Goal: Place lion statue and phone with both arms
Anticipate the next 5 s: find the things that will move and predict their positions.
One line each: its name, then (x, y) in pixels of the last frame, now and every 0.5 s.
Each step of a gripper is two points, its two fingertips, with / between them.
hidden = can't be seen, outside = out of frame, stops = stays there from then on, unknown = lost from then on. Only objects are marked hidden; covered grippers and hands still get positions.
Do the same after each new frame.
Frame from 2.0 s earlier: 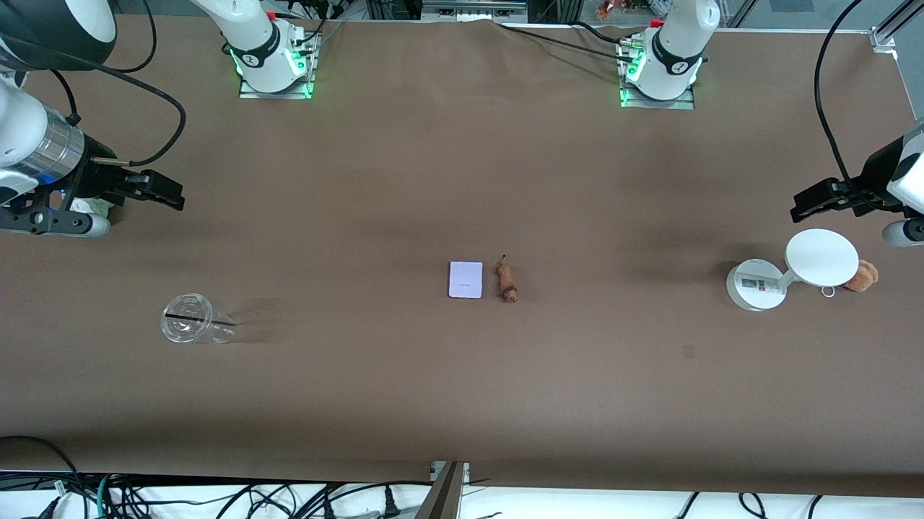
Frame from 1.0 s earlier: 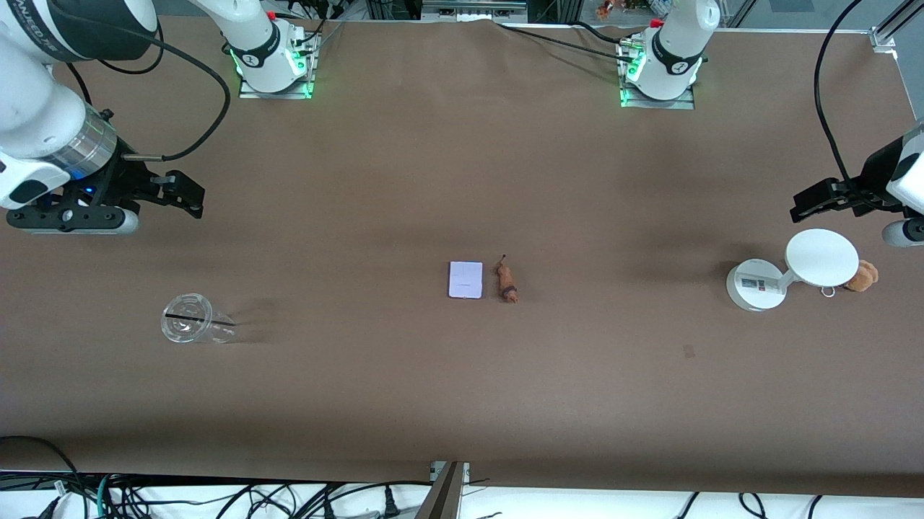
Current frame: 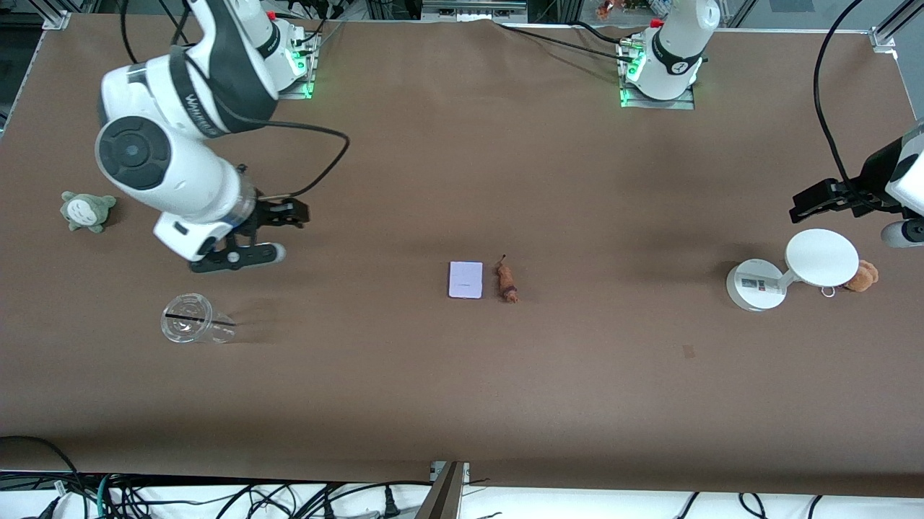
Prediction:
robot's left gripper: (794, 217)/(851, 211) (794, 217)/(850, 211) (790, 219)/(847, 213) (772, 223)/(825, 219) (743, 246)/(793, 243) (725, 279)/(772, 277) (678, 298)/(725, 297) (606, 313)/(649, 308) (553, 311)/(594, 302) (503, 299)/(542, 288) (495, 291)/(532, 281)
robot's right gripper: (252, 232)/(301, 225) (351, 252)/(395, 251) (420, 267)/(458, 272) (450, 274)/(486, 280) (454, 275)/(491, 280) (446, 280)/(483, 285) (437, 284)/(474, 290) (406, 292)/(446, 297) (383, 282)/(424, 288) stops

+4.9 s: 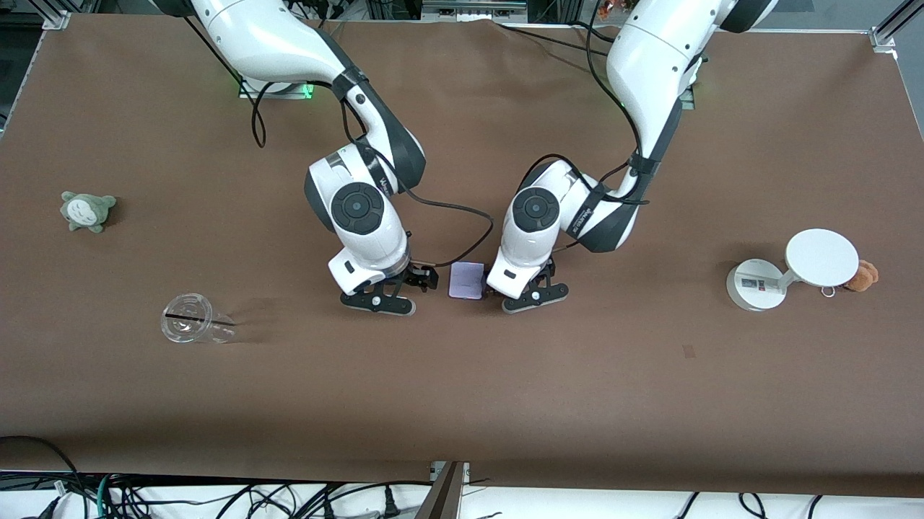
lavender folded phone: (465, 280) (465, 280) (465, 280) (465, 280) (465, 280) (465, 280) (459, 285) (428, 296) (368, 305) (312, 306) (305, 308)
small brown lion statue: hidden hidden hidden hidden (663, 290) (690, 284) (713, 281) stops
robot's left gripper: (495, 291)/(532, 282) (491, 290)/(523, 282) (501, 290)/(516, 286) (565, 305)/(580, 302) (654, 296)/(671, 294) (686, 284)/(702, 282) (710, 284)/(726, 283) (701, 287)/(716, 287) (699, 292)/(720, 291) (706, 287)/(749, 285) (732, 258)/(784, 255)
robot's right gripper: (382, 282)/(423, 288) (382, 282)/(423, 288) (382, 282)/(423, 288) (400, 278)/(439, 285) (445, 267)/(482, 277) (449, 272)/(485, 279) (449, 277)/(480, 283) (414, 296)/(447, 300) (348, 302)/(382, 303) (291, 301)/(324, 301) (288, 307)/(320, 307)

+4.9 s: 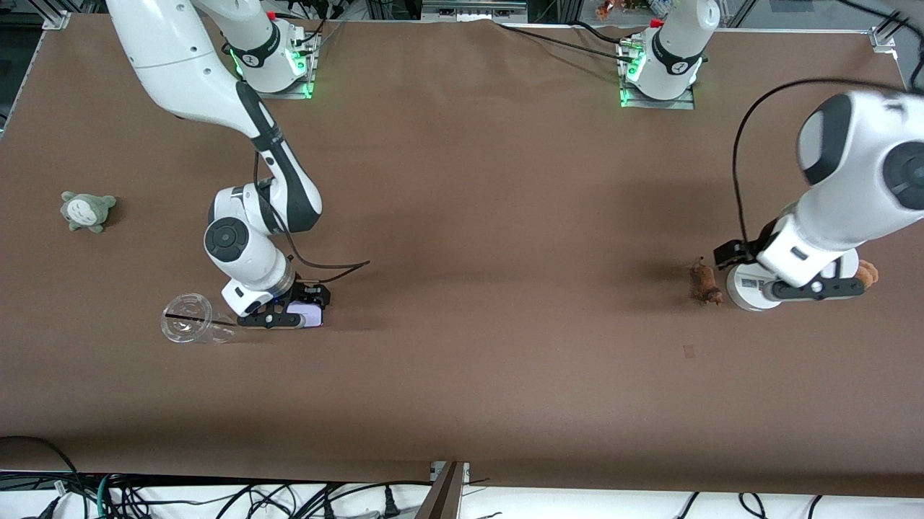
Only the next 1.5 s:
robot's left gripper: (721, 265)/(771, 263) (760, 243)/(816, 238) (766, 236)/(818, 230) (778, 219)/(833, 214)
robot's right gripper: (289, 306)/(321, 306) (283, 306)/(322, 305) (241, 265)/(288, 263) (174, 196)/(227, 195)

